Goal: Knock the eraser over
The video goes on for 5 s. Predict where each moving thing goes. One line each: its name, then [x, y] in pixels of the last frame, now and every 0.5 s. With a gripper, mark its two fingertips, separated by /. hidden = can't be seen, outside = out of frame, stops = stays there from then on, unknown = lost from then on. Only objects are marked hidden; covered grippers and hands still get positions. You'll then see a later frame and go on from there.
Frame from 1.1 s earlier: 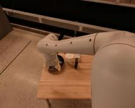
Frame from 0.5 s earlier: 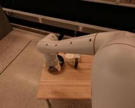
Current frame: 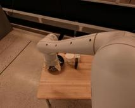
black whiteboard eraser: [76, 63] [76, 63] [76, 63] [76, 63] [76, 63] [76, 63] [76, 63] [76, 63] [76, 63] [76, 63] [79, 65]
robot's right gripper: [47, 71]/[60, 70] [47, 71]/[60, 70] [47, 71]/[60, 70] [46, 67]/[59, 65] [45, 60]/[57, 57] [45, 61]/[57, 57] [52, 62]/[64, 60] [55, 65]/[67, 64] [57, 64]/[68, 61] [60, 65]/[71, 62] [66, 66]/[76, 63]

